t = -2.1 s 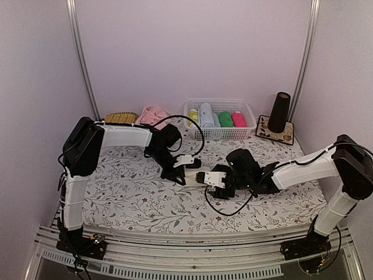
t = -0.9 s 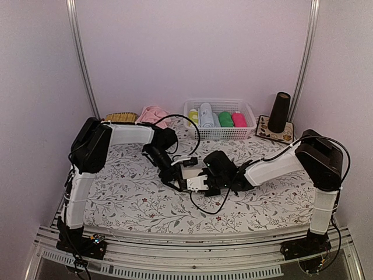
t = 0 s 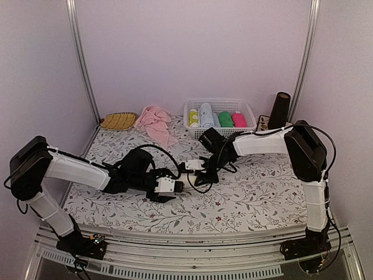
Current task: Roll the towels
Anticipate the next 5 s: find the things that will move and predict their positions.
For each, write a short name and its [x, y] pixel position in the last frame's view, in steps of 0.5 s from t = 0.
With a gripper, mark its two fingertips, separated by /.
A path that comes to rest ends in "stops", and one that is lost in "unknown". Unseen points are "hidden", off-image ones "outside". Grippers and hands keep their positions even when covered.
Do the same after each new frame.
cream towel: [191, 183] [192, 182] [193, 182] [197, 180] [203, 177] [208, 175] [209, 176] [207, 176] [205, 175] [206, 172] [207, 145]
robot's left gripper: [176, 178]/[174, 197] [180, 177]/[179, 194] [183, 182]/[182, 184] [188, 182]/[188, 184] [196, 179]/[196, 181] [202, 179]/[203, 181] [204, 182]/[205, 182] [203, 181]/[204, 182] [202, 181]/[204, 182] [195, 181]/[203, 183] [165, 135]/[175, 141]
robot's right gripper: [196, 186]/[195, 181] [195, 187]/[195, 183] [197, 188]/[196, 180] [208, 171]/[214, 152] [226, 159]/[244, 150] [228, 170]/[243, 178] [211, 167]/[220, 179] [206, 169]/[213, 181] [204, 172]/[208, 179] [205, 171]/[207, 175] [207, 148]/[211, 150]

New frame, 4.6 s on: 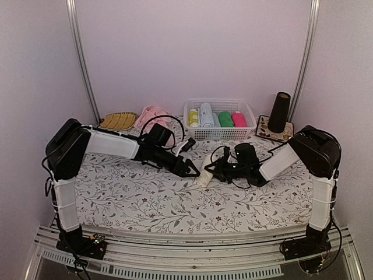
cream towel: [207, 171] [207, 135] [221, 111] [227, 102] [225, 103] [227, 106] [228, 105] [227, 102] [224, 109] [219, 119] [215, 129]
white plastic basket: [220, 120] [220, 120] [220, 120] [220, 120] [220, 120] [220, 120] [220, 122] [220, 124] [221, 131] [222, 139] [222, 142]
yellow rolled towel: [194, 118] [194, 118] [194, 118] [194, 118] [194, 118] [194, 118] [194, 123] [195, 129] [194, 134] [193, 139] [192, 141]
large light blue rolled towel: [206, 116] [206, 116] [206, 116] [206, 116] [206, 116] [206, 116] [207, 119] [208, 125] [208, 130] [208, 137] [207, 139]
small grey-blue rolled towel: [215, 120] [215, 120] [215, 120] [215, 120] [215, 120] [215, 120] [216, 124] [218, 129] [219, 135] [219, 142] [219, 145]
green rolled towel: [226, 120] [226, 120] [226, 120] [226, 120] [226, 120] [226, 120] [226, 123] [228, 127] [229, 134] [230, 141] [231, 145]
hot pink rolled towel: [239, 120] [239, 120] [239, 120] [239, 120] [239, 120] [239, 120] [240, 122] [241, 125] [243, 133] [245, 142] [246, 146]
robot's left gripper: [189, 170]/[199, 174] [154, 136]/[164, 142] [137, 139]/[145, 145] [159, 114]/[171, 114] [176, 125]/[186, 121] [185, 125]/[188, 122] [189, 127]/[189, 126] [189, 137]/[190, 136] [188, 150]/[188, 149] [183, 149]/[183, 146] [175, 146]/[177, 138]
robot's right gripper: [206, 168]/[209, 171] [206, 133]/[209, 135] [223, 88]/[225, 89] [226, 99]/[227, 101] [226, 104]/[228, 106] [227, 105]/[229, 107] [228, 106]/[230, 107] [227, 102]/[229, 103] [222, 103]/[223, 105] [218, 120]/[219, 123] [215, 127]/[215, 130]

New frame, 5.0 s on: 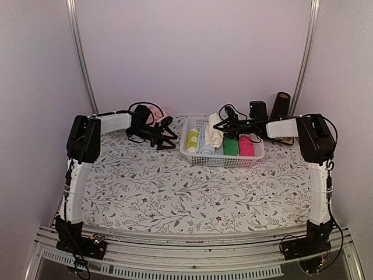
cream towel: [214, 130] [217, 133] [219, 135] [219, 135] [219, 135] [219, 135] [219, 135] [221, 137] stops
robot's left gripper: [175, 147]/[177, 138] [171, 144]/[173, 134] [169, 146]/[173, 137] [181, 112]/[194, 115] [191, 126]/[206, 135] [193, 125]/[208, 135] [194, 131]/[207, 139] [193, 131]/[205, 139] [193, 131]/[205, 139] [192, 130]/[205, 139] [188, 111]/[204, 121]
robot's right gripper: [215, 128]/[215, 131] [217, 133]/[218, 136] [219, 134]/[221, 137] [218, 134]/[219, 136] [218, 133]/[219, 136] [217, 133]/[219, 136] [218, 134]/[219, 136] [220, 136]/[222, 139] [222, 135]/[226, 138] [219, 130]/[228, 137] [219, 120]/[232, 127]

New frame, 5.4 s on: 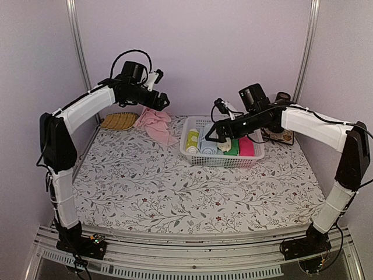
cream towel: [223, 137] [223, 135] [222, 128] [217, 120] stops
light pink towel: [156, 124] [156, 124] [156, 124] [157, 125] [154, 133] [160, 154] [176, 183] [175, 181] [174, 180] [171, 176] [157, 170]
white plastic basket: [222, 142] [222, 141] [221, 135] [217, 126] stops
yellow rolled towel: [192, 141] [192, 140] [192, 135] [192, 127] stops
large light blue rolled towel: [208, 139] [208, 138] [208, 132] [206, 123] stops
green rolled towel: [231, 145] hidden hidden hidden hidden [226, 125] stops
hot pink rolled towel: [246, 146] [245, 144] [242, 135] [237, 124] stops
robot's left gripper: [151, 98]/[168, 104] [142, 123]/[156, 124] [144, 125]/[158, 126] [149, 131]/[155, 131] [151, 132]/[151, 132] [160, 145]/[160, 145] [170, 182]/[167, 189] [144, 153]/[151, 163] [149, 160]/[156, 164] [150, 160]/[151, 160] [119, 143]/[119, 143]
robot's right gripper: [206, 139]/[221, 135] [200, 175]/[215, 166] [201, 168]/[219, 158] [201, 153]/[218, 144] [200, 147]/[217, 139] [198, 167]/[211, 150] [203, 172]/[216, 152] [196, 174]/[208, 154] [186, 192]/[199, 176] [186, 195]/[200, 177] [184, 201]/[197, 183]

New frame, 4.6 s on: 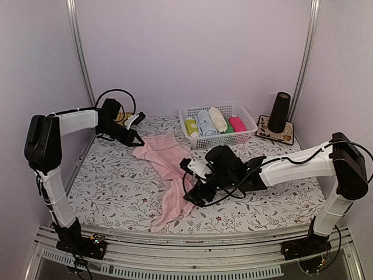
light pink towel: [170, 175] [155, 173] [153, 176] [155, 175] [161, 171] [167, 173] [168, 174] [168, 174] [168, 174] [168, 174] [170, 171]
robot's left gripper: [143, 145]/[143, 145] [111, 151]/[111, 151] [106, 158]/[106, 158] [106, 152]/[106, 152] [104, 152]/[104, 152] [97, 161]/[105, 166] [118, 142]/[128, 145] [125, 139]/[134, 142] [129, 143]/[135, 144] [133, 145]/[137, 147] [135, 147]/[136, 147]
robot's right gripper: [184, 197]/[197, 178] [182, 198]/[196, 183] [183, 188]/[194, 180] [189, 191]/[189, 191] [214, 147]/[214, 147] [226, 162]/[226, 161] [229, 161]/[230, 160] [228, 165]/[228, 164] [228, 163]/[229, 162] [228, 162]/[229, 161] [230, 160]/[231, 159]

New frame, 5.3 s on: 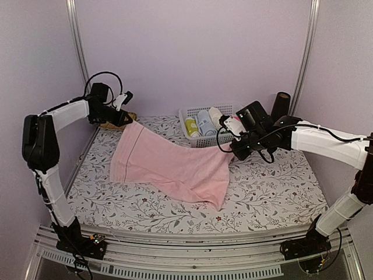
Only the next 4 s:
light pink towel: [173, 165] [176, 151] [179, 155] [186, 165] [190, 171] [190, 177] [190, 181] stops
robot's left gripper: [132, 122]/[132, 122] [119, 108]/[119, 108] [98, 109]/[98, 109] [115, 134]/[115, 134] [122, 137]/[122, 137] [119, 151]/[119, 151] [120, 170]/[120, 170] [121, 180]/[121, 180] [121, 182]/[121, 182]
robot's right gripper: [233, 146]/[234, 145] [249, 126]/[250, 125] [271, 127]/[272, 126] [258, 129]/[259, 128] [250, 133]/[250, 133] [259, 154]/[260, 153] [258, 172]/[258, 171] [258, 176]/[259, 175] [258, 181]/[259, 180]

